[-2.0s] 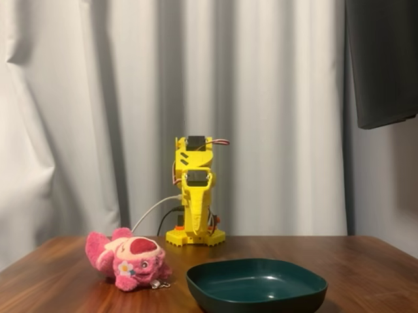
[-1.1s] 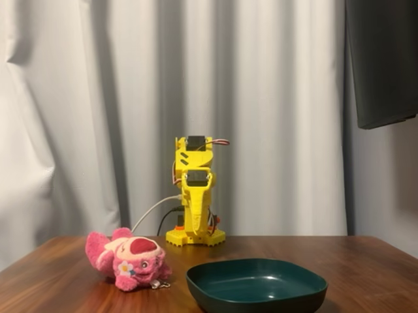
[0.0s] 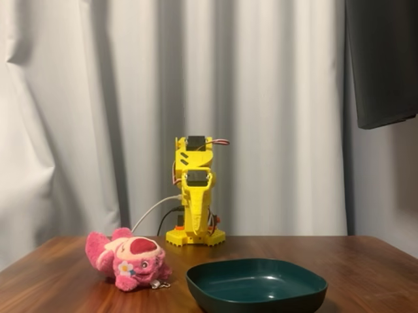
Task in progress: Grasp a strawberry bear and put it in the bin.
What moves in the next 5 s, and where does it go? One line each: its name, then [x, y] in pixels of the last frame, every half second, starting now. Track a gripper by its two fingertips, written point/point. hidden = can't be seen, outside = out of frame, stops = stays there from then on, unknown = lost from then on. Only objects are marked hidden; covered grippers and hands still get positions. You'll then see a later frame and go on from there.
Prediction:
yellow robot gripper: [196, 233]/[196, 235] [196, 233]/[196, 235] [196, 233]/[196, 235] [198, 228]/[197, 234] [203, 186]/[198, 204] [161, 194]/[168, 202] [129, 200]/[152, 211] [119, 189]/[153, 208] [113, 213]/[156, 232] [95, 232]/[147, 248] [96, 246]/[143, 255]

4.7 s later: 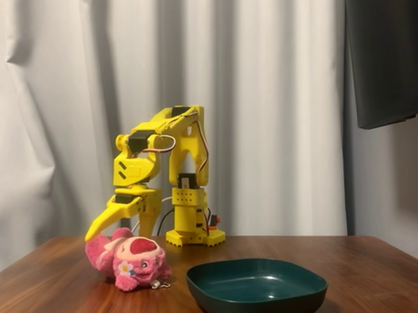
pink plush bear: [128, 260] [132, 259] [137, 258] [158, 249] [218, 188] [243, 178] [248, 192] [256, 193] [263, 200] [266, 231] [246, 276]
yellow robot gripper: [88, 239]/[143, 255] [101, 251]/[143, 255] [115, 259]/[142, 255] [139, 249]/[151, 248] [201, 189]/[203, 194] [227, 180]/[226, 189] [232, 195]/[231, 204] [240, 196]/[237, 207] [247, 198]/[243, 211] [250, 201]/[246, 220] [244, 188]/[242, 210]

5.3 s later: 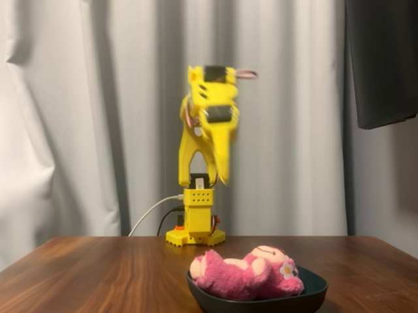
yellow robot gripper: [224, 179]/[226, 185] [203, 150]/[204, 155] [199, 204]/[200, 207] [197, 227]/[197, 229] [197, 233]/[197, 235] stops

